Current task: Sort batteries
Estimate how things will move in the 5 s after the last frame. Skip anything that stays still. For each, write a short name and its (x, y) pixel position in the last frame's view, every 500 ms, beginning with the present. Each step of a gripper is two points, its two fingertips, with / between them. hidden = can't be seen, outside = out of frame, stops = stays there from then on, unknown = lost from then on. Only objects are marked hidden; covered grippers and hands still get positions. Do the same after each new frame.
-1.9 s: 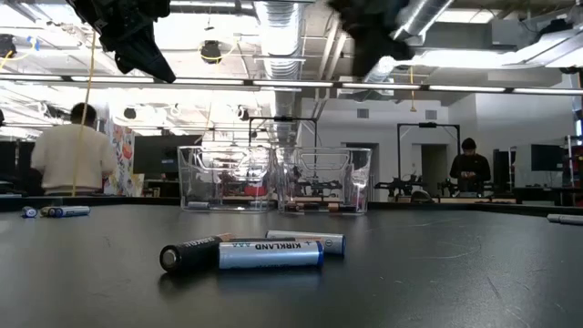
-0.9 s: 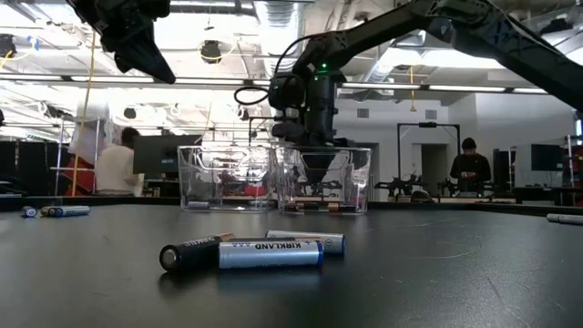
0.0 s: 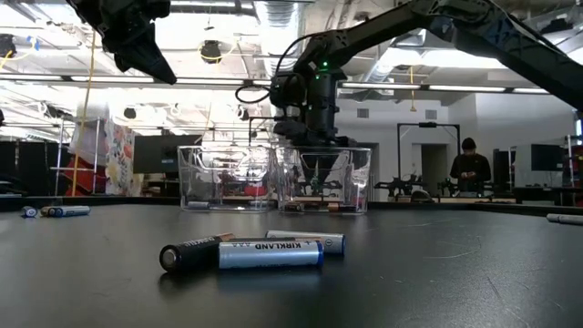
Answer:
black and copper battery: (314, 202) (305, 207) stops
silver and blue battery: (563, 219) (563, 219) (563, 219) (563, 219) (563, 219) (563, 219) (563, 219) (566, 219) (500, 171) (435, 124) (329, 95)
robot's right gripper: (310, 180)/(322, 182) (322, 110)/(333, 116) (402, 90)/(413, 94) (513, 144)/(529, 143) (547, 191)/(568, 189) (566, 223)/outside (562, 228)/(575, 228) (565, 227)/(568, 227) (518, 200)/(521, 200) (438, 127)/(440, 127) (324, 91)/(325, 92)

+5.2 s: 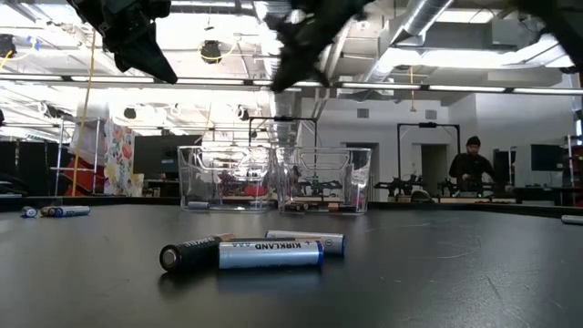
silver and blue battery: (276, 89) (224, 162) (232, 170) (236, 173) (238, 174) (239, 176) (242, 187) (247, 204) stops
robot's right gripper: (270, 91)/(271, 91) (220, 160)/(223, 161) (229, 168)/(232, 170) (231, 170)/(235, 172) (235, 173)/(239, 174) (234, 173)/(239, 175) (233, 169)/(243, 173) (286, 107)/(293, 112) (364, 121)/(371, 124) (484, 168)/(493, 166) (580, 212)/outside

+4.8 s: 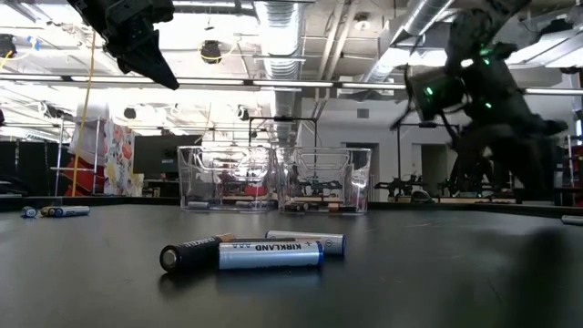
silver and blue battery: (577, 220) (577, 220) (576, 220) (548, 197) (447, 123) (312, 80) (226, 118) (236, 158) (233, 192) (212, 205) (195, 206)
robot's right gripper: (543, 197)/(554, 194) outside outside (567, 216)/(569, 216) (453, 126)/(454, 127) (303, 69)/(303, 70) (215, 125)/(216, 126) (236, 181)/(238, 181) (238, 181)/(244, 184) (253, 132)/(259, 136) (327, 100)/(332, 103)

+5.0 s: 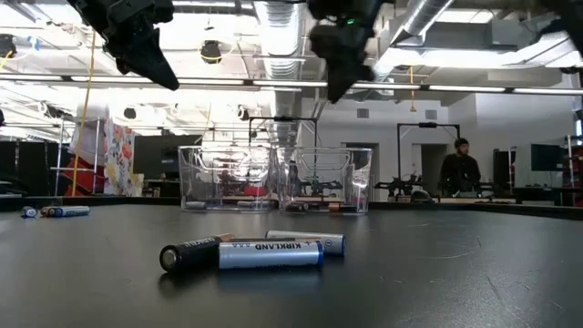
robot's left gripper: (177, 88)/(178, 87) (177, 92)/(179, 89) (149, 112)/(156, 110) (85, 114)/(94, 112) (69, 114)/(73, 113) (64, 116)/(50, 112) (30, 166)/(1, 166) (13, 181)/outside (29, 196)/outside (43, 200)/(19, 202) (35, 205)/(10, 206)
robot's right gripper: (327, 100)/(332, 103) (420, 126)/(427, 131) (457, 151)/(464, 157) (457, 155)/(461, 161) (452, 152)/(456, 158) (434, 143)/(440, 150) (416, 131)/(423, 140) stops

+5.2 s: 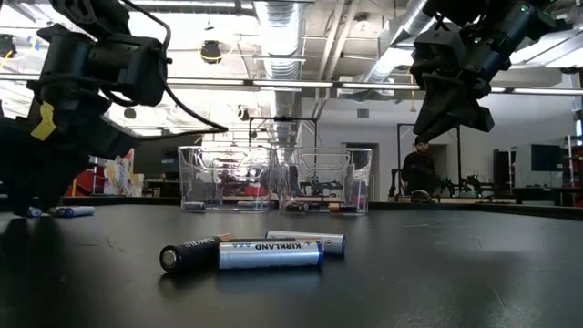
silver and blue battery: (32, 212) (29, 212) (25, 212) (59, 184) (150, 113) (225, 91) (237, 130) (241, 174) (242, 201) stops
black and copper battery: (59, 211) (73, 211) (76, 211) (93, 211) (138, 211) (172, 209) (185, 209) stops
black and copper battery: (70, 211) (97, 212) (122, 213) (144, 213) (165, 214) (183, 214) (194, 214) (200, 214) (202, 214) stops
silver and blue battery: (79, 211) (113, 212) (146, 213) (173, 213) (198, 214) (220, 214) (237, 215) (253, 215) (269, 216) (287, 216) (303, 216)
robot's left gripper: (36, 210)/(11, 212) (17, 227)/outside (17, 220)/(15, 221) (50, 207)/(48, 207) (140, 124)/(139, 123) (228, 90)/(229, 89) (249, 145)/(250, 144) (240, 197)/(241, 196) (238, 199)/(244, 198) (240, 150)/(247, 149) (228, 51)/(237, 49)
robot's right gripper: (415, 133)/(421, 141) (417, 134)/(422, 142) (417, 134)/(422, 142) (425, 140)/(430, 147) (433, 145)/(437, 151) (417, 134)/(421, 141) (408, 131)/(415, 139) (405, 132)/(413, 139) (406, 132)/(414, 140) (409, 132)/(416, 140) (426, 137)/(433, 144)

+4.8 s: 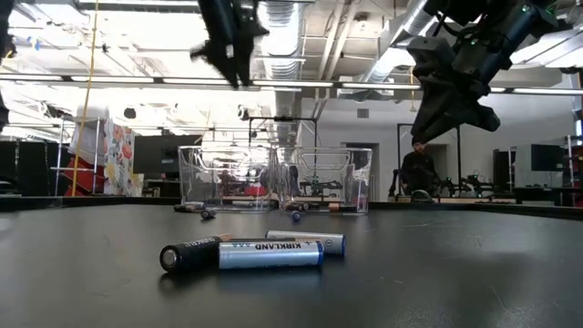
silver and blue battery: (296, 216) (312, 217) (313, 217) (313, 217) (312, 217) (317, 217) (318, 210) (315, 194) (299, 140) (277, 88) (267, 100)
robot's left gripper: (238, 90)/(246, 88) (199, 61)/(208, 55) (147, 69)/(149, 58) (114, 55)/(109, 42) (97, 54)/(89, 40) (96, 59)/(88, 45) (96, 59)/(87, 46) (94, 63)/(86, 50) (97, 64)/(89, 51) (113, 67)/(110, 56) (133, 85)/(136, 77)
robot's right gripper: (412, 135)/(420, 142) (466, 145)/(472, 150) (408, 110)/(410, 112) (297, 153)/(308, 156) (295, 192)/(330, 196) (302, 235)/(332, 237) (320, 243)/(323, 243) (313, 200)/(315, 200) (296, 141)/(298, 141) (264, 78)/(265, 79) (268, 88)/(268, 88)

